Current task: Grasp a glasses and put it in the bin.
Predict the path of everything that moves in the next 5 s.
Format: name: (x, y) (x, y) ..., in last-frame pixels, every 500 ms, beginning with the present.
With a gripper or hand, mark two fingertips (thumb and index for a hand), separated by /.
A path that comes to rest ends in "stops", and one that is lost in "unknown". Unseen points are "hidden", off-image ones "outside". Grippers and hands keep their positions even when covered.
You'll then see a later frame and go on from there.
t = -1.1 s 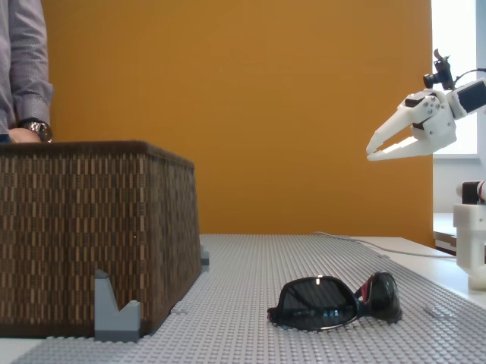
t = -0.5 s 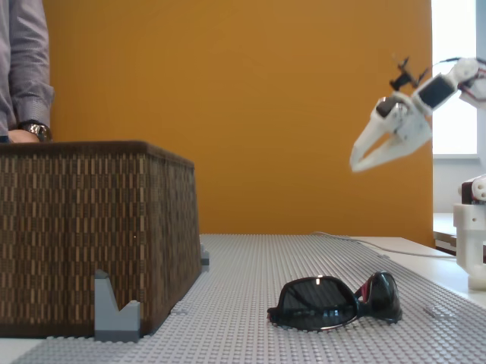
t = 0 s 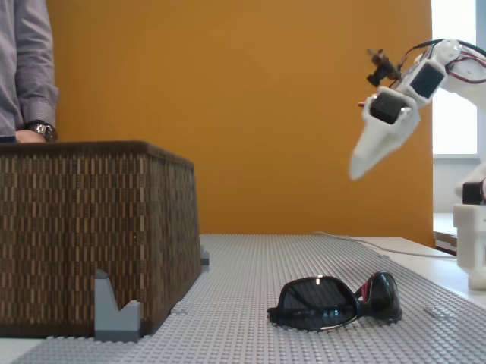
black sunglasses: (336, 302) (336, 302) (341, 302) (349, 303) (367, 307) (386, 314) (388, 314) (395, 308) (357, 254) (252, 136) (206, 140)
gripper: (353, 179)/(353, 179) (396, 235)/(396, 235) (383, 270)/(372, 265) (400, 300)/(385, 297) (424, 315)/(410, 310) (389, 282)/(377, 269) (436, 309)/(422, 296) (460, 343)/(459, 342) (368, 250)/(368, 250) (288, 50)/(288, 50) (185, 82)/(185, 82)

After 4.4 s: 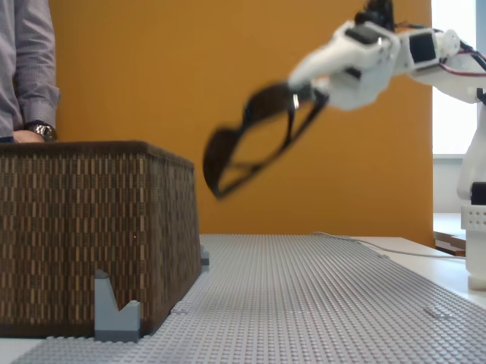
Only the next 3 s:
black sunglasses: (261, 135) (215, 139) (169, 143) (163, 100) (291, 231) (418, 275) (450, 279)
human hand: (14, 155)/(26, 175) (14, 155)/(26, 175) (14, 155)/(26, 175) (15, 155)/(28, 176) (16, 155)/(28, 176) (16, 155)/(28, 176) (31, 155)/(42, 175)
gripper: (294, 80)/(294, 80) (212, 54)/(212, 54) (147, 97)/(145, 55) (169, 44)/outside (195, 55)/(191, 1) (256, 139)/(226, 106) (400, 185)/(354, 174)

